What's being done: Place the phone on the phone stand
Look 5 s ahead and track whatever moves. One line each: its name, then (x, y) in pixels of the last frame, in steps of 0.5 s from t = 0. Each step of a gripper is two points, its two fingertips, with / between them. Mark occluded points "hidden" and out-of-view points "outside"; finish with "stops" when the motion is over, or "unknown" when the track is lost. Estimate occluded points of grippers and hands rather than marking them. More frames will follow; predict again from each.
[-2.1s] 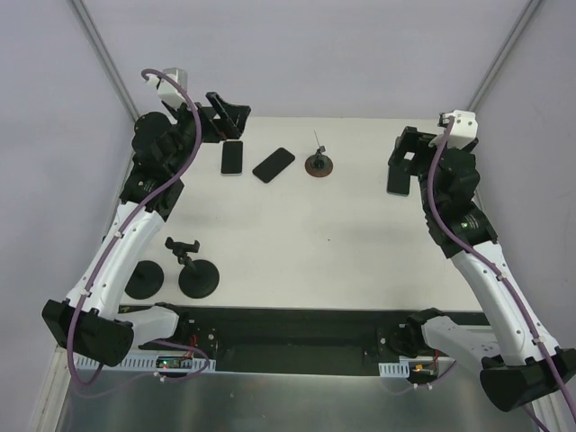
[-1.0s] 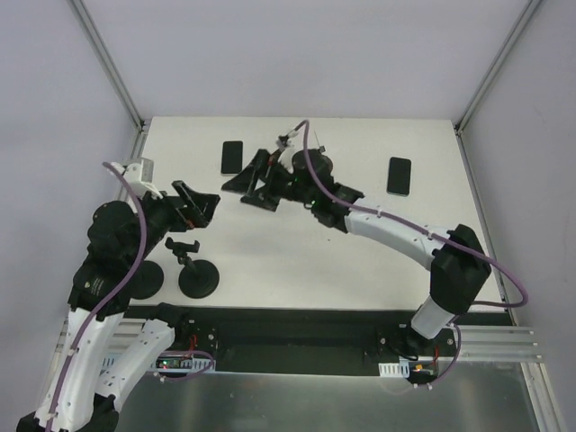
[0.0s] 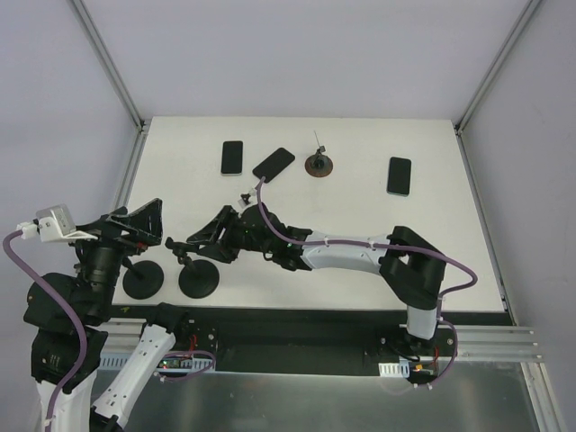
black round-base phone stand: (194, 270) (203, 264) (272, 213) (282, 214) (282, 215) (282, 215) (292, 215) (290, 226) stops
robot's left gripper: (125, 205)/(159, 197) (143, 195)/(177, 189) (224, 179)/(248, 177) (248, 191)/(273, 186) (263, 180)/(295, 174) (274, 181)/(297, 178) (291, 185)/(300, 188) (304, 197)/(307, 204) (308, 178)/(317, 208) (288, 79)/(317, 93) (286, 112)/(308, 116)
robot's right gripper: (188, 240)/(198, 251) (193, 237)/(195, 239) (278, 191)/(280, 195) (284, 178)/(293, 198) (342, 149)/(363, 164) (392, 141)/(429, 155) (387, 146)/(424, 155) (377, 151)/(413, 154) (392, 159)/(424, 166) (393, 149)/(421, 157) (389, 162)/(417, 168)

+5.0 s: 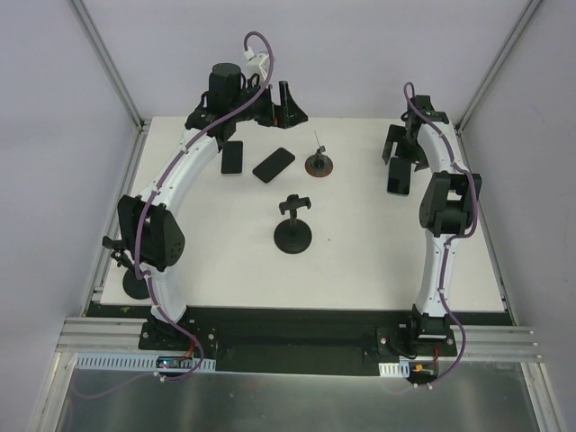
black phone with teal edge: (399, 176) (398, 176) (398, 175) (396, 175) (391, 174) (383, 172) (364, 148) (345, 139) (341, 140) (333, 142) (317, 130)
robot's left gripper: (286, 112)/(308, 116) (286, 117)/(308, 121) (287, 118)/(309, 121) (285, 118)/(310, 117) (297, 123)/(319, 128) (320, 134)/(334, 141) (330, 143)/(344, 152) (335, 145)/(345, 152) (336, 147)/(339, 149) (331, 152)/(332, 152) (312, 134)/(312, 135)
robot's right gripper: (389, 163)/(416, 169) (388, 173)/(415, 177) (386, 176)/(409, 179) (387, 176)/(407, 179) (382, 174)/(400, 179) (375, 163)/(389, 174) (363, 142)/(371, 155) (336, 133)/(346, 144) (333, 137)/(344, 148) (337, 131)/(353, 145) (338, 128)/(351, 128)

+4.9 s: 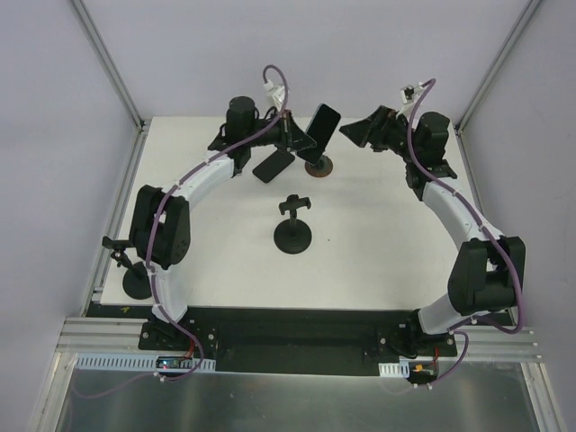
black phone with teal edge: (319, 134) (308, 106) (309, 110) (308, 121) (307, 133) (303, 136) (288, 141) (272, 157) (261, 176) (263, 180) (267, 182)
robot's left gripper: (316, 141)/(316, 141) (306, 118)/(306, 118) (307, 120)/(307, 120) (310, 118)/(310, 118) (311, 120)/(312, 121) (311, 122)/(311, 122) (291, 117)/(292, 117) (277, 157)/(277, 158) (266, 163)/(267, 164) (269, 167)/(269, 168) (271, 167)/(272, 168)
robot's right gripper: (342, 127)/(357, 129) (310, 138)/(314, 135) (303, 137)/(304, 137) (306, 145)/(307, 145) (308, 158)/(308, 158) (307, 159)/(307, 158) (322, 153)/(344, 152) (310, 224)/(336, 208) (305, 218)/(319, 211) (306, 211)/(316, 205) (305, 204)/(311, 201)

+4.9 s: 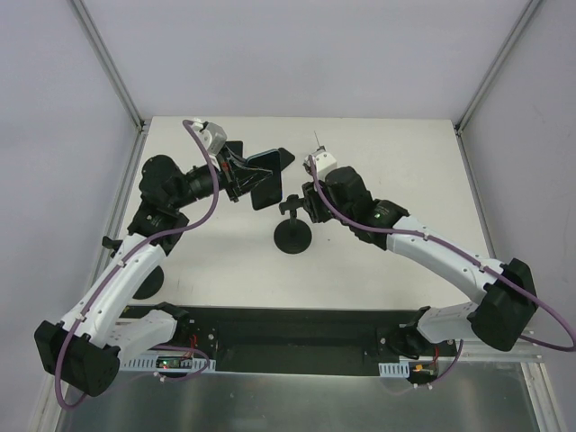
black phone with teal edge: (265, 179) (282, 197) (309, 220) (316, 216) (309, 217) (301, 209) (306, 192) (300, 183) stops
black round-base phone stand: (293, 227) (292, 228) (291, 233) (291, 236) (290, 235) (284, 231) (302, 222) (301, 210) stops
robot's left gripper: (271, 167)/(271, 168) (288, 188)/(289, 190) (319, 213)/(318, 214) (322, 211)/(322, 212) (315, 212)/(315, 214) (308, 200)/(308, 202) (309, 187)/(309, 188) (299, 171)/(300, 172) (303, 178)/(303, 179) (304, 180)/(304, 188) (293, 175)/(295, 187)
robot's right gripper: (305, 205)/(313, 200) (307, 203)/(308, 202) (305, 206)/(306, 205) (304, 208)/(305, 207) (305, 206)/(306, 206) (303, 202)/(303, 202) (322, 203)/(323, 203) (325, 225)/(349, 217) (317, 229)/(332, 217) (309, 197)/(324, 184) (308, 180)/(327, 164)

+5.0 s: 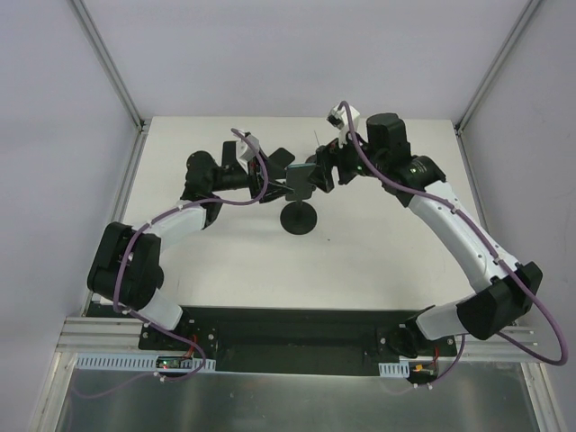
black phone with teal edge: (300, 182) (299, 182) (299, 182) (299, 182) (351, 190) (464, 231) (471, 232) (463, 229) (465, 229) stops
black round-base phone stand: (299, 209) (299, 209) (299, 209) (299, 209) (339, 217) (447, 266) (455, 267) (445, 254) (445, 255) (447, 252) (444, 250)
robot's left gripper: (293, 174)/(295, 187) (264, 157)/(273, 171) (255, 155)/(266, 167) (253, 156)/(264, 168) (253, 159)/(265, 170) (259, 160)/(268, 172) (261, 162)/(269, 175) (260, 162)/(268, 177) (259, 163)/(267, 177) stops
robot's right gripper: (308, 178)/(328, 162) (293, 175)/(326, 167) (286, 166)/(322, 163) (287, 166)/(315, 165) (345, 180)/(372, 175) (442, 210)/(475, 210) (447, 212)/(480, 211) (445, 210)/(477, 211) (451, 212)/(483, 214) (457, 206)/(489, 209) (458, 203)/(489, 209)

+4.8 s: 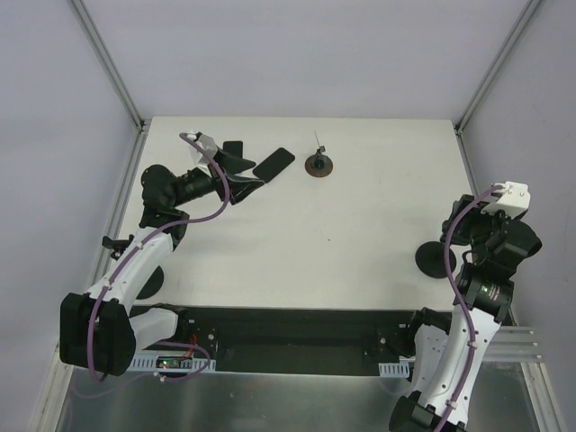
black round-base phone stand: (136, 269) (136, 269) (136, 269) (136, 269) (136, 269) (136, 269) (136, 269) (136, 269) (136, 269) (172, 222) (250, 227)
robot's left gripper: (255, 162)/(263, 178) (256, 163)/(263, 179) (250, 159)/(259, 173) (231, 153)/(241, 156) (146, 201)/(180, 185) (112, 235)/(130, 198) (133, 258)/(133, 230) (135, 251)/(131, 227) (132, 242)/(132, 237) (173, 212)/(178, 208) (248, 221)/(253, 224)
robot's right gripper: (457, 202)/(488, 208) (457, 207)/(495, 217) (490, 178)/(535, 196) (363, 160)/(399, 153) (267, 198)/(294, 180) (271, 197)/(298, 178) (273, 195)/(300, 176) (273, 194)/(301, 175) (274, 195)/(301, 175) (279, 191)/(307, 173) (291, 188)/(320, 173)

